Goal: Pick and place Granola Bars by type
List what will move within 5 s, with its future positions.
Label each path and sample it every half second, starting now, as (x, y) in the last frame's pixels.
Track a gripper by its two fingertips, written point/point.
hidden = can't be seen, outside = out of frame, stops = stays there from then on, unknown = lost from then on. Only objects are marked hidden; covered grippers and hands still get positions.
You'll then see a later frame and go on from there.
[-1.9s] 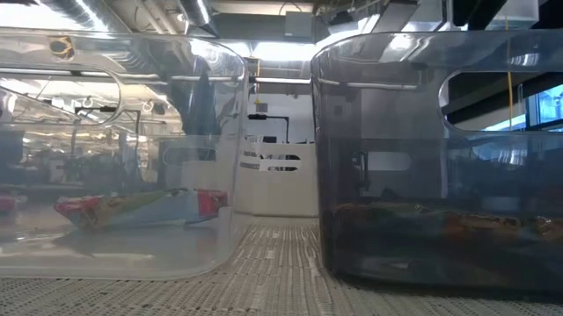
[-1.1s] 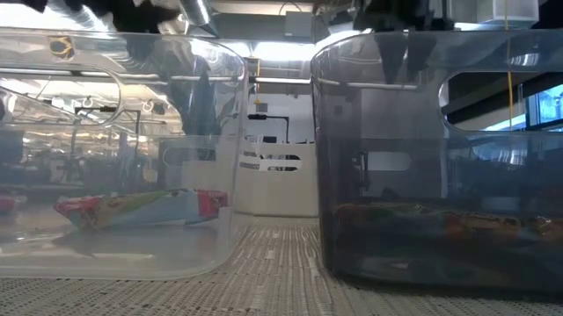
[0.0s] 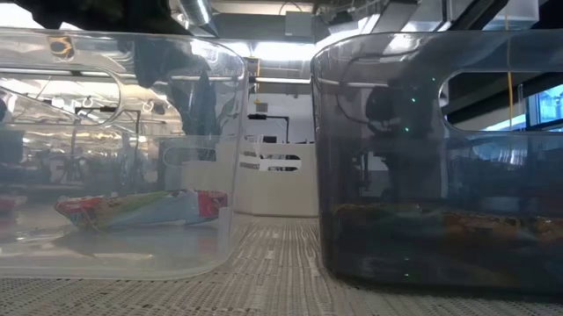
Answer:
green and orange granola bar: hidden hidden hidden hidden hidden (402, 20) (457, 30) (463, 103) (462, 166) (455, 192) (454, 191)
robot's right gripper: (397, 194)/(409, 193) (406, 211)/(418, 210) (409, 211)/(417, 210) (408, 203)/(416, 203) (373, 156)/(380, 160) (350, 40)/(357, 55) (423, 57)/(438, 78) (435, 150)/(454, 165) (449, 164)/(468, 179) (436, 125)/(471, 159) (515, 33)/(515, 69)

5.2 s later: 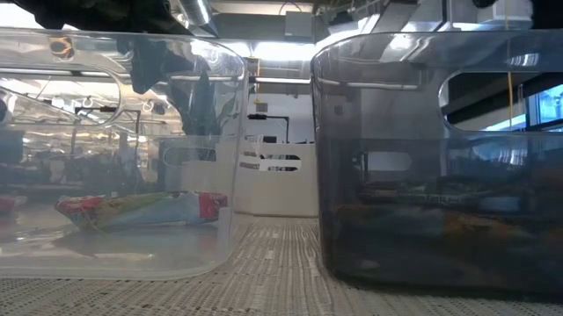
purple and white granola bar: hidden hidden hidden hidden hidden hidden hidden hidden (471, 145) (356, 34) (302, 83)
robot's right gripper: (557, 70)/outside (548, 95)/outside outside (537, 185)/outside (541, 221)/outside (555, 228)/outside (559, 228)/outside (560, 228)/outside (464, 166)/(474, 170) (324, 5)/(330, 19) (278, 85)/(287, 91)

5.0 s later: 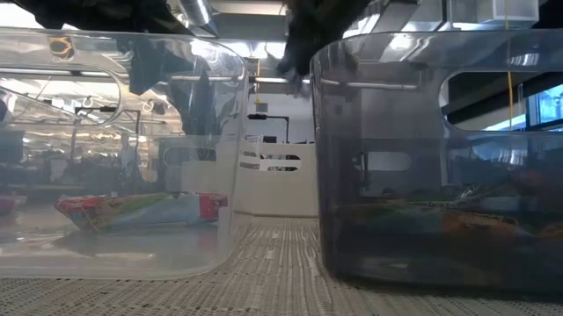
purple and white granola bar: (304, 77) (283, 162) (283, 164) hidden hidden hidden hidden hidden hidden hidden hidden
robot's left gripper: (198, 66)/(200, 43) (197, 66)/(200, 44) (198, 67)/(200, 44) (197, 67)/(199, 41) (195, 68)/(196, 32) (190, 69)/(199, 34) (135, 85)/(166, 67) (16, 120)/(75, 125) outside/(52, 145) outside/(19, 156) outside/(10, 211)
robot's right gripper: (280, 77)/(288, 84) (271, 156)/(282, 161) (269, 163)/(280, 168) (271, 148)/(286, 156) (339, 58)/(347, 75) (401, 85)/(407, 99) (383, 87)/(389, 99) (369, 82)/(370, 94) (367, 90)/(368, 100) (361, 87)/(362, 96) (360, 85)/(361, 95)

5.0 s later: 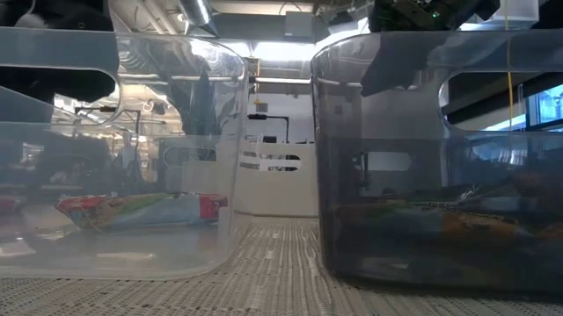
robot's left gripper: outside/(10, 211) outside/(23, 209) outside/(23, 210) outside/(36, 212) (6, 204)/(53, 215) (33, 191)/(57, 209) outside/(40, 200) outside/(18, 195) outside/(17, 205) outside/(19, 207) outside/(30, 209)
robot's right gripper: (360, 85)/(361, 95) (358, 84)/(360, 93) (359, 84)/(360, 94) (359, 84)/(360, 94) (359, 84)/(360, 94) (357, 82)/(362, 95) (353, 77)/(359, 92) (351, 75)/(357, 90) stops

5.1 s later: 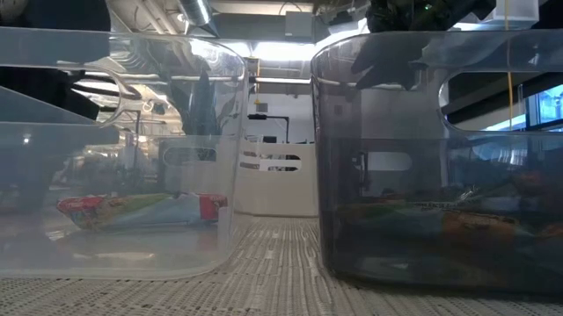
red and blue granola bar: (13, 201) (16, 201) (16, 201) (19, 201) (19, 201) (19, 201) (21, 201) (28, 190) (36, 164) (116, 75) (147, 64)
robot's left gripper: outside/(29, 208) (3, 201)/(31, 206) outside/(35, 207) (22, 173)/(57, 178) (22, 178)/(65, 183) (10, 205)/(58, 208) (17, 212)/(49, 214) (21, 211)/(43, 213) (35, 189)/(53, 191) (126, 102)/(139, 97) (187, 62)/(202, 41)

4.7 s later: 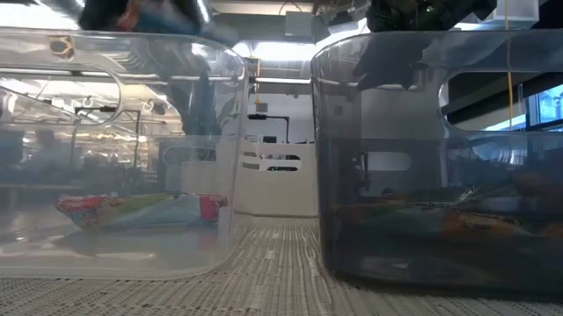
red and blue granola bar: (167, 23) (134, 92) (142, 145) (141, 187) (125, 216) stops
robot's left gripper: (183, 47)/(196, 31) (157, 111)/(175, 92) (159, 160)/(179, 144) (160, 162)/(188, 141) (209, 64)/(228, 29) (252, 53)/(261, 32) (260, 64)/(265, 49) (263, 67)/(268, 53) (263, 67)/(269, 53) (270, 61)/(277, 47) (270, 61)/(278, 48)
robot's right gripper: (352, 76)/(356, 89) (352, 77)/(355, 89) (355, 75)/(356, 88) (357, 69)/(355, 83) outside/(371, 12) (507, 72)/(519, 89) outside outside outside outside outside

